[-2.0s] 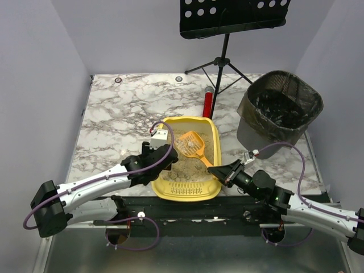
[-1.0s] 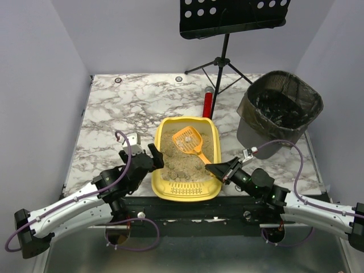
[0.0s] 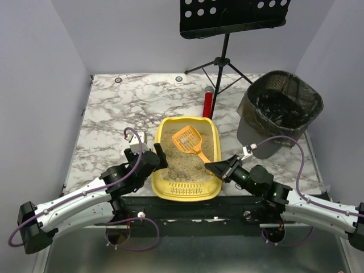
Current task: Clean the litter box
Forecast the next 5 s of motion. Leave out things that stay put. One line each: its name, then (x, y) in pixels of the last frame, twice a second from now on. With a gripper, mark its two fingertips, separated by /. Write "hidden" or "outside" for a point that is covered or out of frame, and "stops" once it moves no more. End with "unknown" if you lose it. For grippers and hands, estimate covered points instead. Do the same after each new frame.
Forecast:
orange litter scoop: (192, 144) (191, 146) (191, 149) (189, 148) (195, 129) (201, 125) (224, 101) (268, 84) (293, 88) (287, 87) (289, 85)
yellow litter box: (187, 159) (187, 159) (187, 159) (187, 159) (187, 159) (188, 159) (197, 154) (202, 152) stops
robot's left gripper: (145, 157)/(164, 154) (148, 158)/(167, 156) (148, 159)/(167, 156) (146, 159)/(165, 156) (144, 159)/(162, 154) (154, 161)/(166, 158) (164, 157)/(175, 155) (163, 156)/(180, 151) (144, 162)/(162, 156) stops
robot's right gripper: (206, 165)/(206, 165) (205, 164)/(206, 164) (204, 167)/(205, 168) (204, 166)/(205, 166) (208, 150)/(209, 151) (214, 146)/(214, 147) (230, 120)/(231, 121) (265, 107)/(265, 109) (282, 112)/(284, 114) (276, 117)/(279, 117) (281, 116)/(284, 116)

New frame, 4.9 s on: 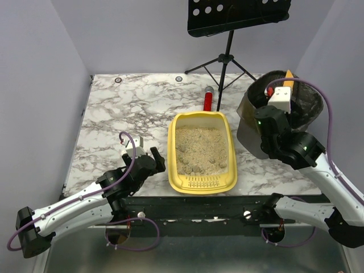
orange litter scoop: (287, 86) (300, 80) (221, 134) (208, 165) (197, 163) (196, 153) (194, 142) (194, 137) (197, 136) (200, 135) (203, 132)
robot's left gripper: (145, 162)/(163, 159) (148, 160)/(166, 156) (156, 154)/(175, 151) (162, 152)/(180, 150) (163, 152)/(182, 150) (163, 153)/(182, 150) (164, 155)/(182, 152) (165, 156)/(182, 153) (159, 153)/(177, 148) (156, 152)/(173, 147) (154, 153)/(171, 148)
robot's right gripper: (280, 116)/(283, 116) (295, 112)/(297, 113) (219, 150)/(221, 149) (223, 173)/(225, 174) (209, 168)/(210, 168) (203, 160)/(204, 161) (201, 148)/(202, 150) (199, 145)/(200, 146) (206, 149)/(207, 150) (209, 149)/(210, 150) (215, 153)/(216, 154)

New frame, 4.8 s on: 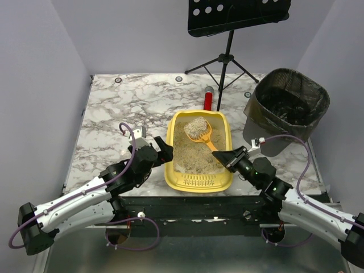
orange litter scoop: (201, 134) (206, 128) (208, 124) (205, 129) (204, 139) (202, 144) (200, 143) (201, 140) (203, 138) (202, 141) (203, 142)
robot's right gripper: (214, 152)/(214, 153) (218, 152)/(218, 153) (221, 148)/(221, 149) (217, 151)/(217, 152) (218, 155)/(218, 156) (215, 164)/(216, 165) (214, 162)/(214, 162) (219, 156)/(218, 156) (216, 158)/(216, 159) (217, 158)/(217, 159) (217, 161)/(217, 162)

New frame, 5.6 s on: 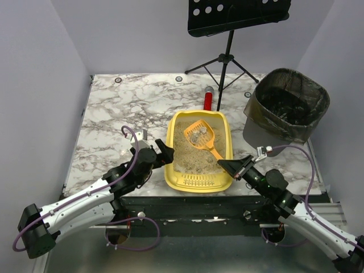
orange litter scoop: (203, 140) (200, 136) (200, 134) (202, 136) (204, 144) (204, 145) (203, 140) (207, 129) (215, 118) (241, 99) (277, 88)
robot's left gripper: (156, 153)/(172, 149) (155, 154)/(171, 150) (154, 154)/(171, 150) (154, 154)/(171, 150) (154, 154)/(170, 150) (154, 154)/(170, 150) (154, 154)/(170, 150) (155, 155)/(171, 151) (158, 155)/(174, 151) (163, 157)/(179, 154) (163, 156)/(179, 154)
robot's right gripper: (218, 161)/(218, 162) (216, 159)/(216, 159) (219, 155)/(218, 155) (218, 157)/(217, 158) (217, 164)/(217, 165) (218, 163)/(218, 164) (216, 161)/(217, 161) (221, 145)/(221, 146) (225, 140)/(225, 141) (239, 121)/(239, 122) (275, 108)/(275, 110)

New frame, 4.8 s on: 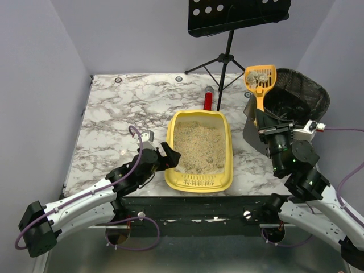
orange litter scoop: (260, 86) (302, 90) (308, 88) (296, 85) (277, 82) (228, 120) (200, 157) (198, 163) (194, 161) (193, 156) (187, 146)
robot's right gripper: (257, 110)/(258, 111) (297, 112)/(298, 114) (286, 110)/(288, 111) (285, 109)/(288, 110) (288, 108)/(291, 109) (226, 135)/(228, 135) (216, 168)/(218, 168) (211, 165)/(213, 166) (202, 165)/(204, 166) (204, 160)/(205, 162) (196, 152)/(197, 154)

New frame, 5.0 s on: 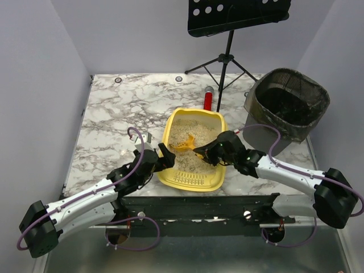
orange litter scoop: (187, 146) (189, 136) (185, 130) (188, 134) (192, 136) (197, 134) (202, 130) (206, 127) (204, 130) (204, 137) (205, 141)
yellow litter box: (193, 150) (194, 148) (195, 142) (197, 143) stops
red microphone: (208, 103) (208, 101) (208, 96) stops
robot's left gripper: (158, 158)/(174, 155) (162, 164)/(177, 161) (167, 164)/(181, 162) (161, 161)/(177, 158) (156, 159)/(172, 155) stops
robot's right gripper: (196, 151)/(197, 153) (195, 143)/(196, 145) (191, 141)/(192, 142) (195, 146)/(195, 147) (202, 151)/(202, 152) (207, 152)/(207, 153) (215, 151)/(215, 152) (218, 151)/(218, 151) (218, 151)/(218, 152) (218, 155)/(218, 157) (218, 157)/(217, 159)

